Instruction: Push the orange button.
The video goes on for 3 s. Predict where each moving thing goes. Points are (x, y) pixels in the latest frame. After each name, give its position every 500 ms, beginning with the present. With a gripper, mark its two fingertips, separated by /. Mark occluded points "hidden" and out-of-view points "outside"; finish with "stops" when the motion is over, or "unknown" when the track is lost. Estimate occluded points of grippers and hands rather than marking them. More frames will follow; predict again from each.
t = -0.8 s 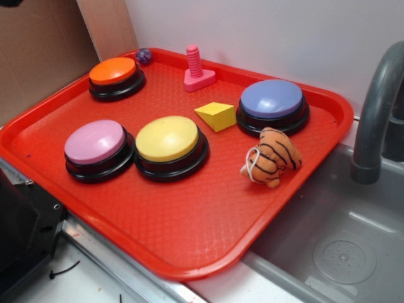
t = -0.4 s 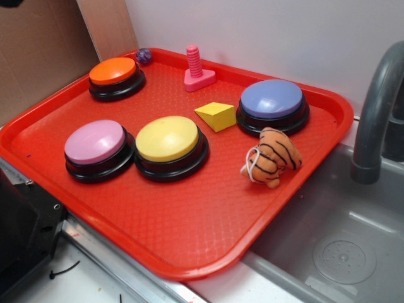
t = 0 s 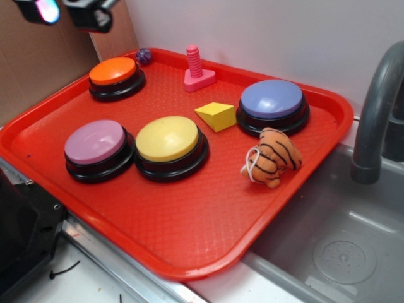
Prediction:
robot's right gripper: (54, 27)/(97, 34) (88, 57)/(129, 55) (101, 72)/(139, 71) (102, 70)/(139, 70) (83, 51)/(124, 50) (78, 40)/(121, 37) (85, 37)/(129, 37)

